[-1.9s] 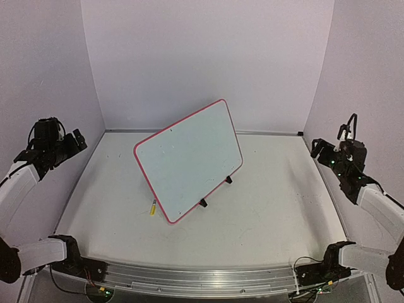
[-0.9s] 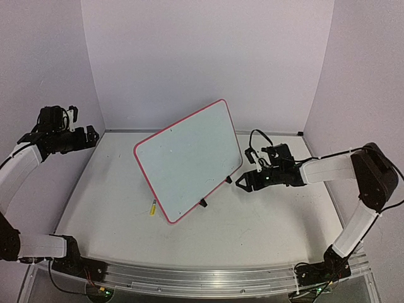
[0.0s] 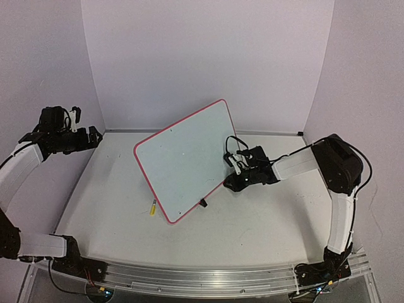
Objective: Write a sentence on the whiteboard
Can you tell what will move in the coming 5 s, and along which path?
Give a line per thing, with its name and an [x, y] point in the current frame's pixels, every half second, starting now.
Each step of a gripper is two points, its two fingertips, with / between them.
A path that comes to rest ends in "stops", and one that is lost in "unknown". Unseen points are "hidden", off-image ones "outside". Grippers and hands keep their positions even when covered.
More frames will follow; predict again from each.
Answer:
pink-framed whiteboard: [189, 159] [188, 157] [202, 153] [212, 150] [218, 149] stops
white marker pen: [156, 199] [156, 199] [156, 199] [156, 199] [156, 199] [156, 199] [156, 199] [157, 199] [155, 199] [156, 198] [167, 203]
yellow marker cap: [153, 210] [153, 210] [153, 210] [153, 210] [153, 210] [153, 210] [153, 210] [153, 210] [151, 210] [151, 210] [159, 216]
left gripper: [102, 138]/[99, 134] [104, 138]/[100, 135] [104, 138]/[100, 135] [104, 141]/[100, 138] [112, 148]/[109, 144] [140, 186]/[137, 181] [156, 209]/[155, 201] [153, 208]/[156, 201] [152, 209]/[154, 206] [152, 210]/[154, 207] [161, 216]/[162, 212]
right gripper: [224, 185]/[225, 182] [227, 184]/[228, 181] [233, 187]/[235, 185] [237, 189]/[240, 187] [239, 190]/[244, 187] [248, 187]/[251, 182] [247, 187]/[249, 183] [245, 186]/[247, 182] [245, 186]/[247, 182] [242, 183]/[245, 180] [230, 185]/[231, 182]

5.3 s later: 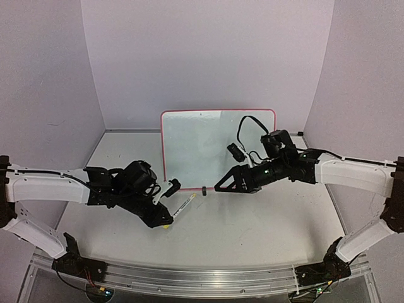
white marker pen: [181, 210] [210, 220] [236, 252] [234, 244] [234, 244] [233, 234] [230, 221] [228, 215] [226, 221] [226, 223] [225, 219]
yellow marker cap: [169, 224] [198, 228] [242, 238] [241, 230] [241, 230] [233, 218] [225, 203] [221, 197] [217, 206] [216, 209] [214, 205]
left gripper: [172, 223]/[172, 219] [193, 225]/[194, 221] [199, 226]/[200, 222] [202, 223]/[205, 219] [197, 218]/[199, 214] [202, 213]/[202, 209] [208, 208]/[207, 204] [215, 204]/[213, 200] [215, 201]/[214, 197] [216, 203]/[216, 199] [214, 199]/[214, 196]
right gripper: [215, 189]/[215, 186] [213, 205]/[212, 202] [214, 214]/[213, 210] [236, 218]/[238, 213] [234, 230]/[239, 225] [228, 221]/[233, 216] [223, 206]/[224, 203] [219, 199]/[219, 196] [214, 207]/[216, 204] [213, 209]/[215, 206] [214, 203]/[215, 199]

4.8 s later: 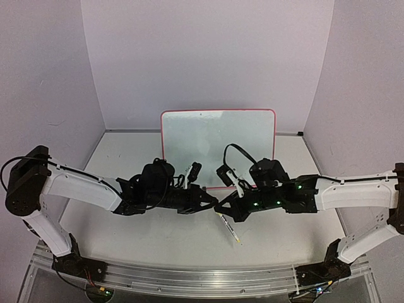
white marker pen: [227, 223] [223, 213] [225, 189] [222, 176] [221, 175] [223, 179] [226, 181] [233, 186] [237, 189] [231, 190] [228, 188]
yellow marker cap: [216, 210] [211, 200] [210, 182] [207, 170] [206, 168] [208, 172] [203, 173] [180, 180] [161, 210] [165, 220] [168, 221]
left gripper: [217, 203]/[217, 200] [211, 194]/[211, 191] [206, 176]/[206, 173] [202, 165]/[201, 161] [202, 164]/[201, 160] [204, 167]/[203, 163] [200, 169]/[199, 165] [178, 176]/[177, 173] [162, 206]/[161, 203] [166, 218]/[166, 213] [163, 206]/[163, 201]
right gripper: [214, 210]/[215, 206] [213, 194]/[215, 191] [216, 185]/[218, 181] [216, 181]/[218, 176] [217, 179]/[219, 176] [219, 179]/[220, 176] [222, 181]/[223, 178] [229, 186]/[231, 183] [231, 189]/[233, 186] [226, 190]/[227, 187] [223, 188]/[225, 185]

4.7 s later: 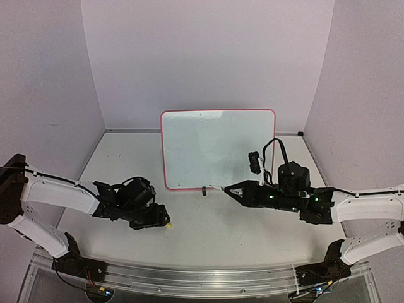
white marker pen: [229, 190] [228, 185] [227, 180] [209, 155] [194, 138] [188, 134] [185, 130] [183, 127] [181, 125] [180, 124] [179, 131]
yellow marker cap: [167, 223] [170, 219] [173, 214] stops
left gripper: [169, 223]/[169, 217] [158, 192]/[158, 187] [150, 162]/[149, 158] [164, 143]/[163, 140] stops
right gripper: [223, 190]/[225, 187] [223, 186]/[224, 183] [222, 180]/[223, 178] [205, 156]/[206, 154] [191, 139]/[191, 136] [185, 135]/[186, 132] [182, 131]/[183, 129] [180, 128]/[181, 125] [178, 126]/[178, 124] [176, 124]/[177, 122] [175, 132]/[176, 129]

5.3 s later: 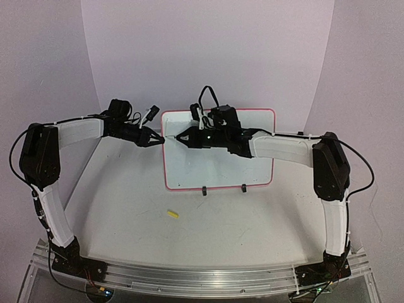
white marker pen: [179, 138] [179, 131] [181, 124] [180, 127] [180, 130] [182, 130] [184, 128] [184, 123] [183, 122] [183, 135] [186, 136]
right gripper: [175, 138]/[176, 136] [175, 132]/[176, 129] [175, 124]/[176, 122] [175, 128]/[176, 126] [176, 131]/[177, 129] [178, 131]/[179, 128] [180, 128]/[181, 126] [179, 123]/[180, 121] [179, 123]/[179, 120] [179, 135]/[180, 133] [182, 137]/[182, 134]

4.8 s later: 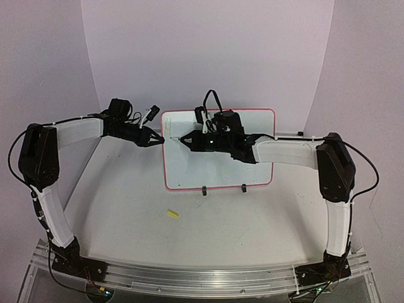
white marker pen: [184, 140] [189, 131] [188, 130] [186, 129] [185, 131] [185, 133] [185, 133] [187, 130] [187, 131] [189, 133] [191, 131]
right gripper: [180, 140]/[181, 138] [184, 131]/[185, 129] [184, 130]/[184, 128] [182, 129]/[183, 127] [181, 132]/[182, 129] [181, 134]/[181, 131] [181, 133]/[181, 131] [182, 131]/[183, 128] [183, 131]/[184, 128] [185, 133]/[185, 131] [187, 131]/[188, 129]

